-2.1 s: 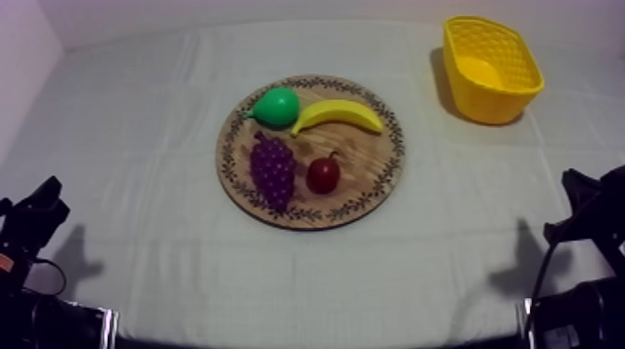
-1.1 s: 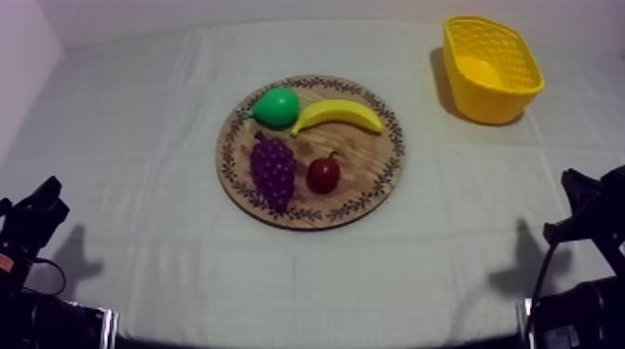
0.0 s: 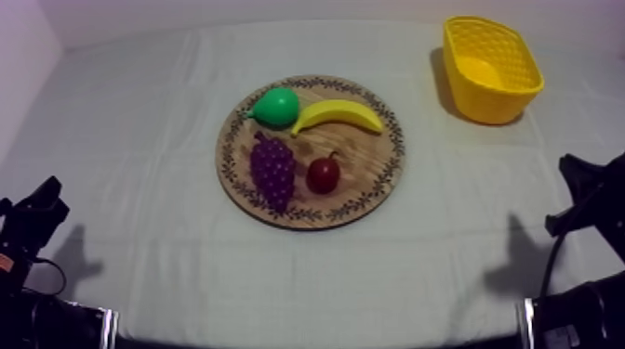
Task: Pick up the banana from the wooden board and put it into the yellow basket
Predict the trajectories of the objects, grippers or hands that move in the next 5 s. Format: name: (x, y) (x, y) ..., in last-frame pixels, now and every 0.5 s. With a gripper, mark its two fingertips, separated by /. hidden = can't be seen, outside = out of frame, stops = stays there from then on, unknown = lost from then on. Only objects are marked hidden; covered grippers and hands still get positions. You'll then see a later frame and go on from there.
robot's right gripper: (562, 162)/(563, 162) (564, 78)/(565, 77) (516, 11)/(516, 11) (437, 29)/(437, 28) (395, 55)/(395, 53) (381, 92)/(384, 52) (379, 99)/(382, 50) (359, 117)/(363, 73) (339, 129)/(344, 89) (336, 129)/(343, 94) (341, 126)/(345, 107)

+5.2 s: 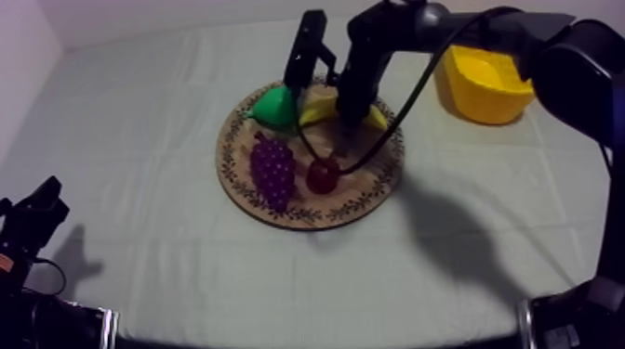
yellow banana: (343, 112) (380, 60) (422, 33) (459, 29) (479, 38) (484, 55) (485, 70) (484, 74) stops
robot's right gripper: (344, 121)/(348, 102) (373, 68)/(379, 50) (425, 45)/(433, 30) (461, 37)/(471, 24) (485, 44)/(495, 33) (488, 65)/(498, 54) (489, 75)/(502, 62) (514, 57)/(516, 56) (569, 32)/(569, 32) (560, 78)/(561, 78) (568, 156)/(568, 155)

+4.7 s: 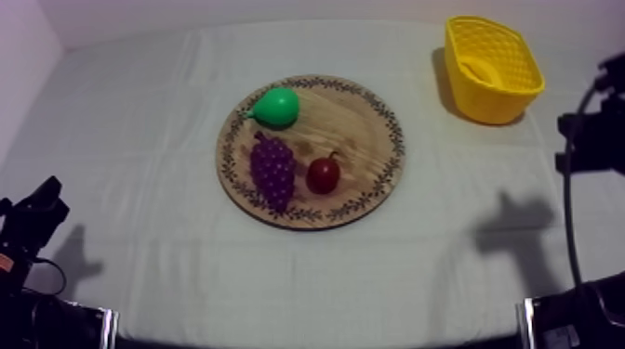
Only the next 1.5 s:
robot's right gripper: (559, 120)/(560, 119) (569, 164)/(570, 164) (563, 179)/(564, 179) (567, 175)/(568, 175)

